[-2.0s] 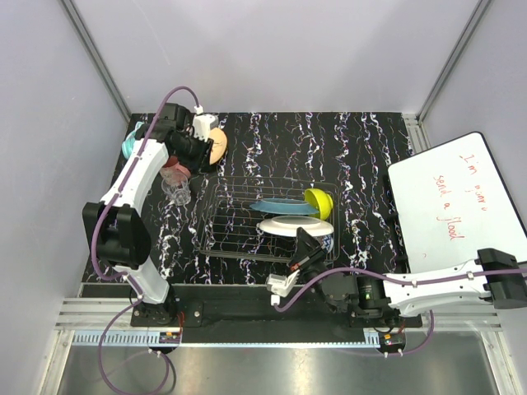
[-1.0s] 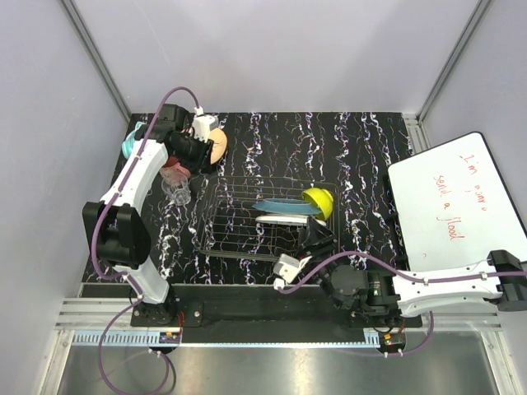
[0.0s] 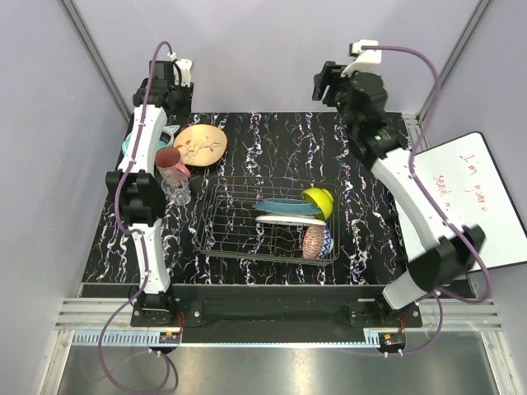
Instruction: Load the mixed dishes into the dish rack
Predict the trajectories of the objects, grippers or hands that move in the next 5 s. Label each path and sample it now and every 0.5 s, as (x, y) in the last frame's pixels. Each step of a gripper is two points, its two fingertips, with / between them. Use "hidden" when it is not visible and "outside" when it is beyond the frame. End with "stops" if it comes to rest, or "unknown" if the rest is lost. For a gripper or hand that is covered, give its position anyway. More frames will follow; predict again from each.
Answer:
peach plate with bird design: (200, 145) (200, 145) (200, 145) (200, 145) (203, 146) (230, 160) (235, 163) (235, 161) (235, 161) (236, 161) (243, 161)
robot's left gripper: (181, 110)/(189, 111) (170, 132)/(187, 133) (175, 134)/(194, 136) (183, 144)/(200, 145) (200, 149)/(216, 153) (238, 160)/(251, 171) (229, 151)/(242, 159) (187, 142)/(203, 144) (207, 163)/(221, 166) (207, 164)/(220, 166) (225, 163)/(238, 167)
robot's right gripper: (314, 76)/(338, 78) (294, 106)/(315, 107) (311, 116)/(330, 120) (323, 115)/(343, 119) (326, 116)/(346, 121) (328, 118)/(348, 123) (313, 136)/(329, 142) (290, 137)/(299, 145) (270, 152)/(278, 160) (268, 159)/(276, 168) (267, 157)/(273, 166)

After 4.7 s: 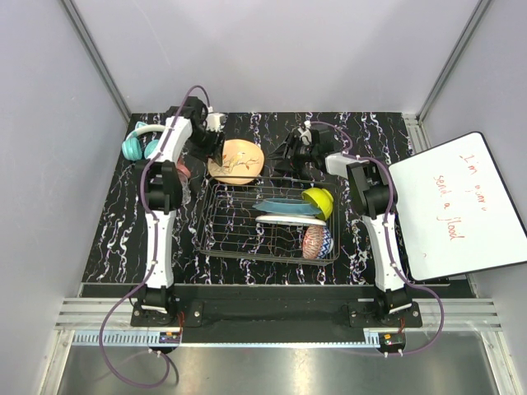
peach plate with bird design: (236, 161) (246, 161) (255, 161) (265, 152) (284, 138) (302, 125) (300, 190) (289, 232) (281, 237) (284, 234) (288, 239)
robot's left gripper: (209, 162)/(222, 165) (227, 164)/(240, 167) (233, 163)/(245, 167) (232, 162)/(247, 166) (165, 118)/(190, 121) (171, 154)/(195, 156) (166, 156)/(191, 160) (165, 157)/(191, 161) (166, 161)/(192, 165) (168, 168)/(193, 171) (169, 170)/(193, 173)
robot's right gripper: (268, 158)/(275, 167) (268, 157)/(274, 166) (273, 165)/(274, 165) (277, 163)/(277, 163) (303, 137)/(303, 137) (332, 116)/(332, 116) (322, 200)/(323, 199) (306, 224)/(306, 223) (293, 232)/(293, 231) (296, 224)/(296, 223) (301, 235)/(301, 234)

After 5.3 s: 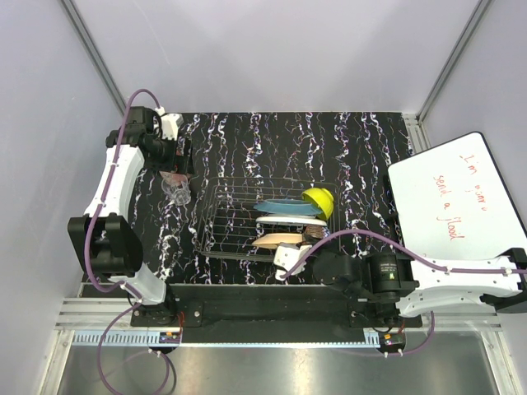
peach plate with bird design: (288, 241) (294, 251) stops
pink patterned mug: (171, 165) (171, 165) (171, 165) (171, 165) (172, 165) (173, 164) (171, 164) (171, 163) (171, 163) (177, 163) (190, 163)
robot's left gripper: (169, 170)/(194, 173) (170, 172)/(194, 176) (169, 168)/(194, 172) (156, 165)/(182, 167) (146, 166)/(172, 166) (152, 161)/(176, 158) (151, 164)/(174, 160) (140, 158)/(164, 150) (141, 170)/(163, 161) (158, 167)/(167, 164) (176, 161)/(178, 161)
robot's right gripper: (302, 237)/(302, 236) (304, 248)/(304, 245) (300, 243)/(313, 216) (282, 189)/(310, 164) (262, 169)/(289, 152) (264, 165)/(290, 151) (264, 163)/(290, 150) (263, 164)/(288, 151) (264, 170)/(289, 158) (265, 170)/(291, 159) (271, 170)/(296, 160)

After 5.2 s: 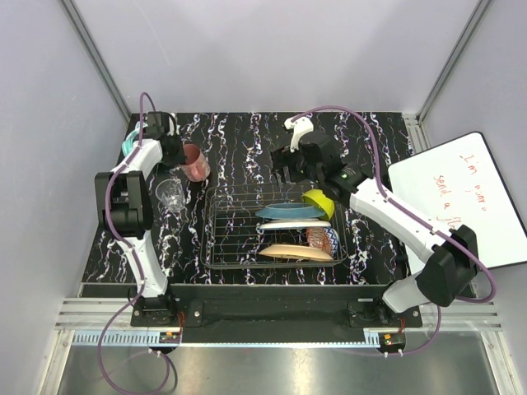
pink patterned mug: (194, 163) (211, 129) (220, 78) (242, 92) (247, 89) (248, 88) (247, 90) (245, 91) (244, 94) (243, 103) (246, 108)
robot's left gripper: (183, 163)/(186, 162) (202, 129)/(204, 127) (211, 74)/(212, 73) (233, 91)/(234, 89) (233, 86)/(235, 85) (240, 84)/(242, 83) (238, 87)/(240, 86) (237, 89)/(239, 88) (237, 94)/(239, 93) (221, 118)/(234, 117) (188, 127)/(198, 124)
robot's right gripper: (273, 171)/(297, 161) (285, 142)/(302, 146) (271, 118)/(265, 134) (261, 103)/(248, 118) (258, 107)/(247, 123) (246, 101)/(235, 115) (243, 101)/(236, 109) (239, 104)/(235, 110) (240, 109)/(237, 113) (241, 121)/(239, 125) (246, 130)/(247, 132)

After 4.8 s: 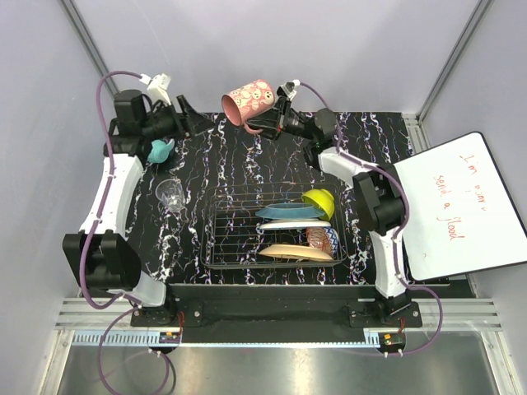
white plate: (294, 225) (294, 225) (294, 225) (294, 225) (294, 225) (294, 225) (294, 225) (294, 225) (291, 223) (284, 221) (281, 220)
peach plate with bird design: (296, 253) (296, 253) (296, 253) (296, 253) (296, 253) (296, 253) (296, 253) (296, 253) (293, 251) (286, 248) (282, 246)
pink patterned mug: (249, 104) (234, 141) (217, 203) (226, 206) (230, 200) (222, 183) (217, 184) (212, 186) (211, 190) (214, 200) (214, 205)
wire dish rack: (274, 225) (274, 225) (274, 225) (274, 225) (274, 225) (274, 225) (274, 225) (274, 225) (271, 224) (264, 222) (261, 221)
blue plate: (290, 211) (290, 211) (290, 211) (290, 211) (290, 211) (290, 211) (290, 211) (290, 211) (287, 211) (281, 209) (278, 208)
yellow-green bowl: (319, 204) (319, 204) (319, 204) (319, 204) (319, 204) (319, 204) (319, 204) (319, 204) (319, 204) hidden (306, 196)
red and blue patterned bowl: (322, 242) (322, 242) (322, 242) (322, 242) (322, 242) (322, 242) (322, 242) (322, 242) (319, 241) (312, 238) (309, 236)
robot's left gripper: (201, 126)/(214, 123) (181, 145)/(193, 143) (166, 158)/(178, 154) (166, 163)/(178, 159) stops
robot's right gripper: (246, 123)/(245, 126) (237, 160)/(240, 158) (237, 204)/(239, 199) (238, 206)/(241, 202) (237, 195)/(240, 191) (226, 176)/(229, 171) (222, 180)/(225, 176) (220, 189)/(223, 184) (220, 189)/(223, 185) (221, 196)/(224, 193) (230, 217)/(233, 213)

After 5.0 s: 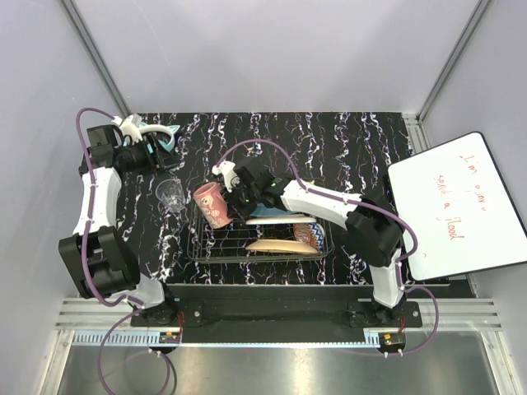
white plate: (281, 220) (281, 220) (282, 220) (285, 222) (289, 224) stops
peach plate with bird design: (282, 246) (282, 246) (283, 247) (286, 249) (292, 251) (296, 253) stops
pink patterned mug: (214, 205) (216, 207) (216, 208) (218, 211) (223, 214) (226, 216) (225, 215) (219, 208) (218, 207) (220, 211) (221, 212)
wire dish rack: (261, 221) (261, 221) (262, 221) (265, 223) (270, 226) stops
blue plate: (278, 208) (278, 208) (278, 208) hidden hidden (291, 211) stops
red and blue patterned bowl: (309, 236) (309, 236) (310, 237) (313, 237) (317, 239) stops
robot's left gripper: (168, 166)/(179, 162) (169, 166)/(179, 161) (169, 166)/(179, 161) (169, 165)/(180, 161) (169, 164)/(179, 160) (169, 163)/(179, 159) (169, 162)/(179, 158) (169, 162)/(179, 158) (169, 162)/(179, 158) (170, 162)/(179, 158) (170, 155)/(179, 151)
robot's right gripper: (230, 217)/(233, 213) (227, 220)/(234, 210) (234, 212)/(235, 210) (237, 208)/(239, 206) (242, 201)/(243, 199) (245, 203)/(246, 201) (245, 202)/(246, 200) (238, 194)/(239, 192) (236, 193)/(238, 190) (236, 202)/(242, 194) (238, 210)/(249, 192)

